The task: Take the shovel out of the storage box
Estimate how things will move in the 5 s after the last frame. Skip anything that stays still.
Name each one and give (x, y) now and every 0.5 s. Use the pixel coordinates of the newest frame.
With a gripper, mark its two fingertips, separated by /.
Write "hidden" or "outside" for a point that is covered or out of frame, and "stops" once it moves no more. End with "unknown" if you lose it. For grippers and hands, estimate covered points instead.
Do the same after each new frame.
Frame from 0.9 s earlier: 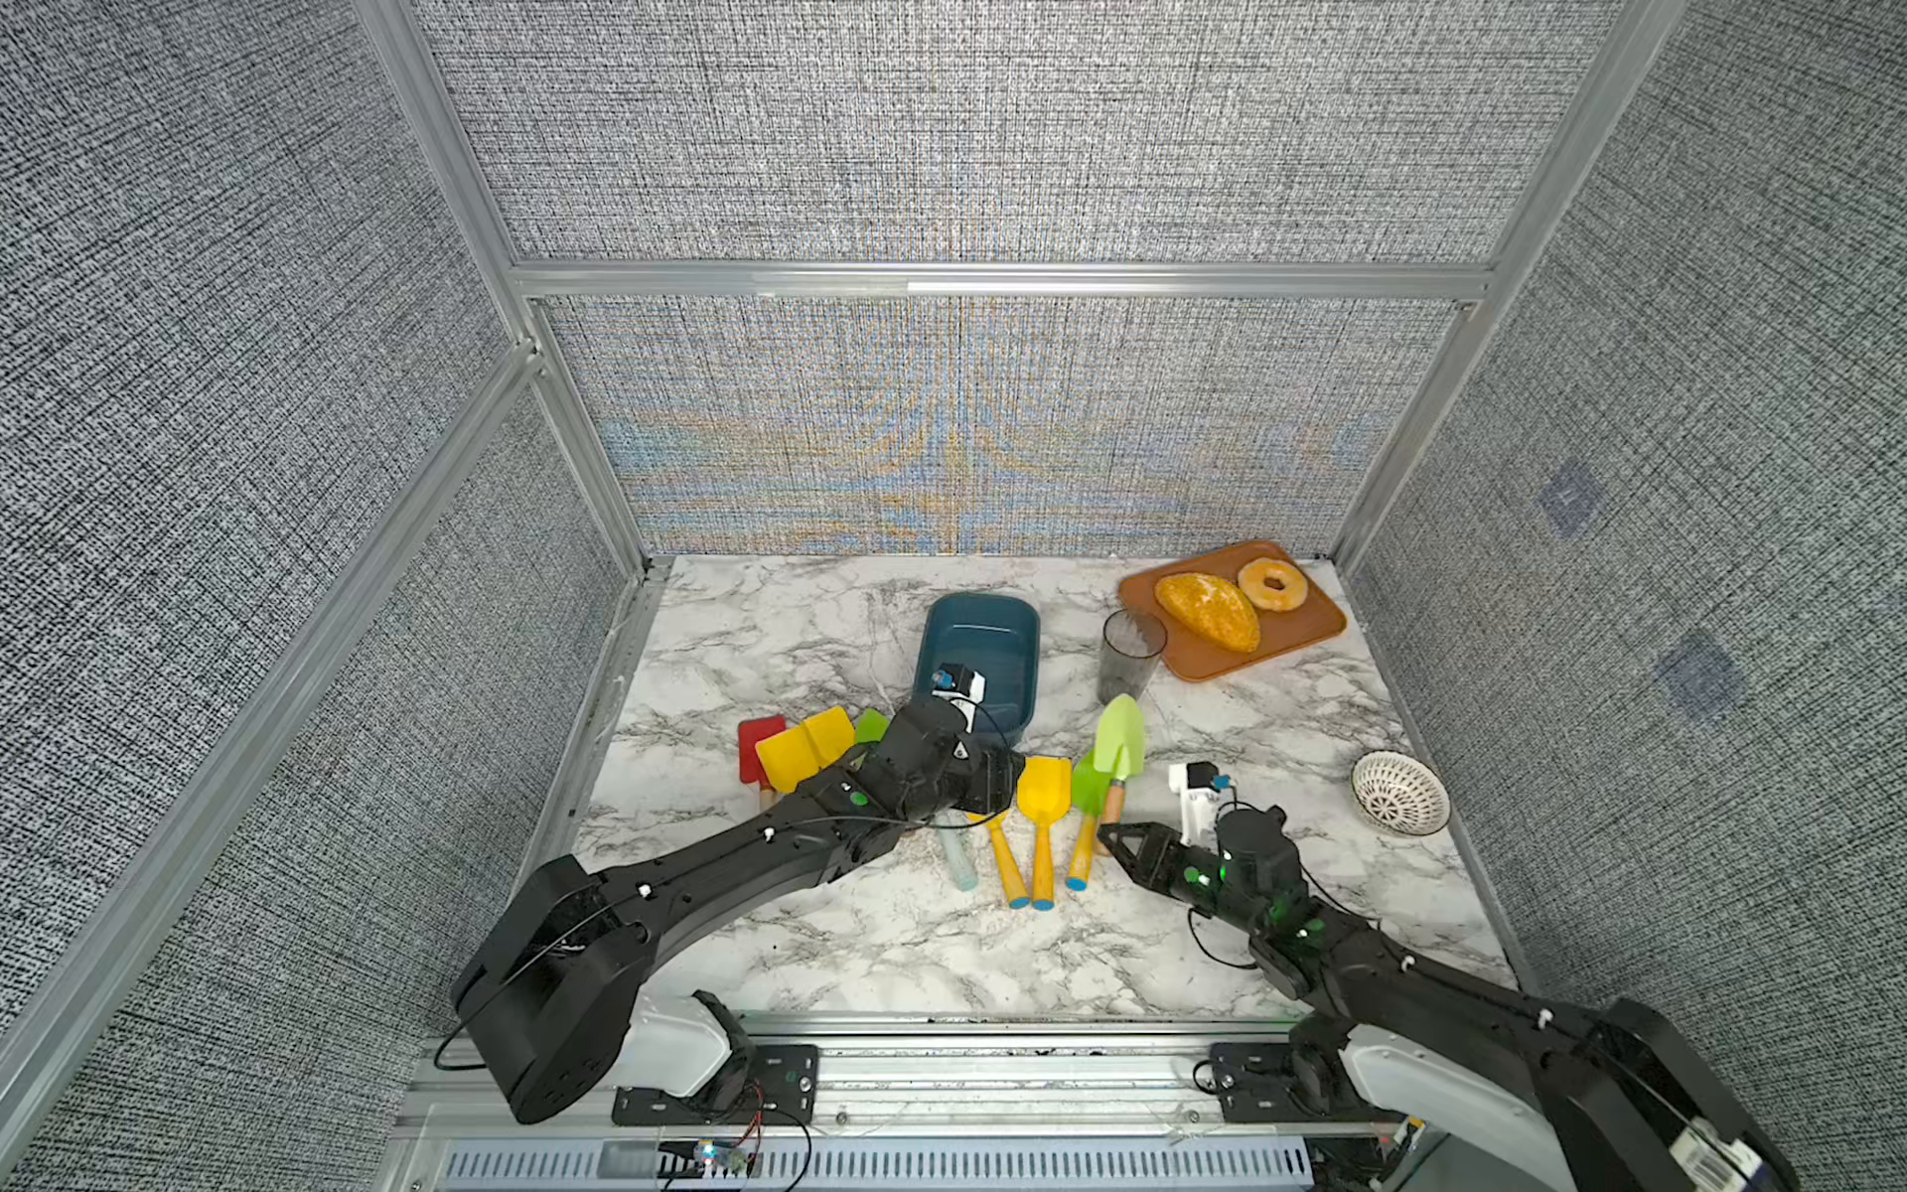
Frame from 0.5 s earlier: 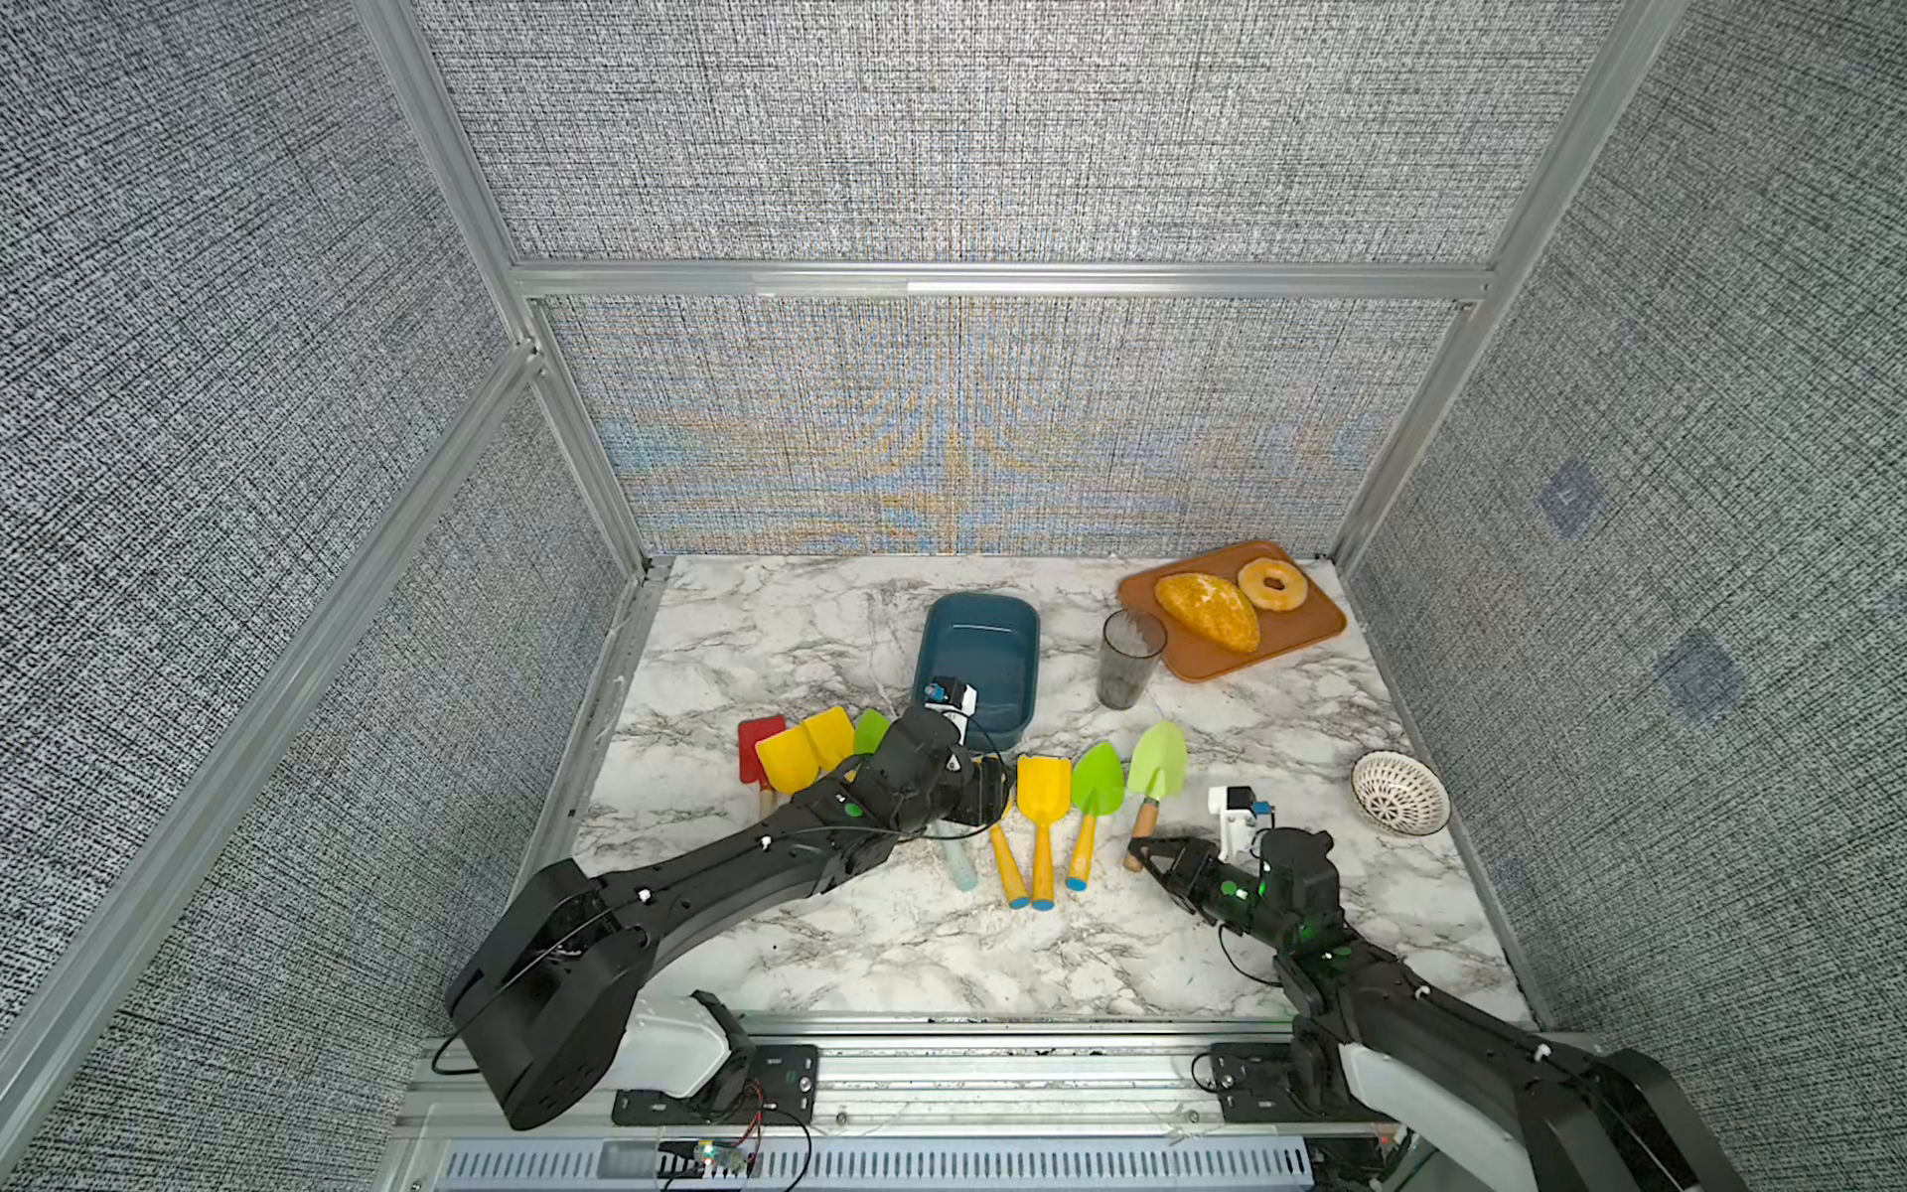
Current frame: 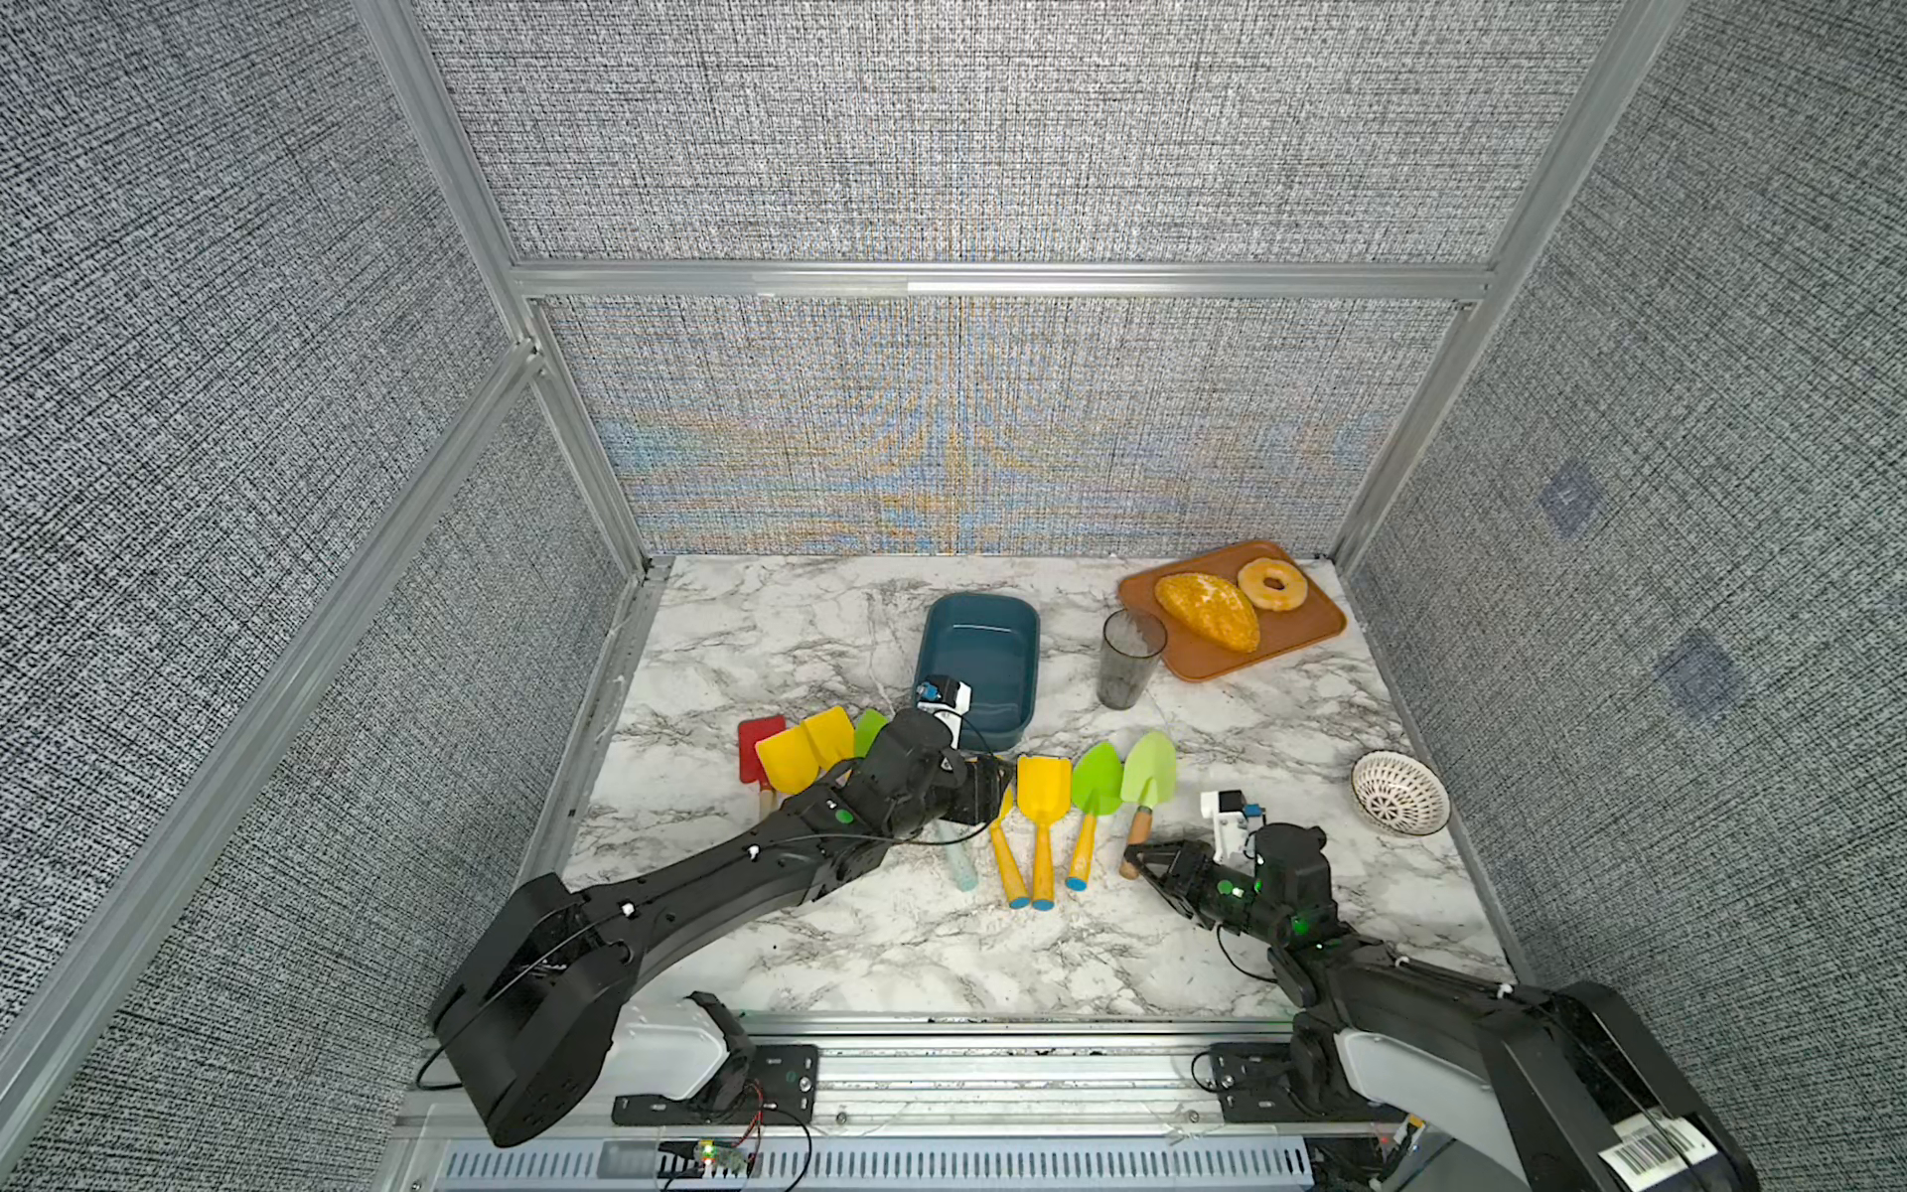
robot's left gripper: (962, 761)/(1010, 769) (962, 761)/(1009, 769) (964, 758)/(1010, 765) (948, 747)/(1000, 755) (809, 695)/(884, 697) (674, 741)/(754, 730) (689, 724)/(757, 714) stops
robot's right gripper: (1126, 852)/(1132, 859) (1122, 854)/(1129, 862) (1116, 839)/(1131, 855) (1141, 822)/(1168, 840) (1204, 745)/(1270, 767) (1253, 743)/(1331, 761) (1247, 730)/(1323, 744) (1230, 720)/(1306, 728) (1224, 715)/(1300, 721) (1224, 715)/(1300, 721) (1241, 705)/(1319, 718)

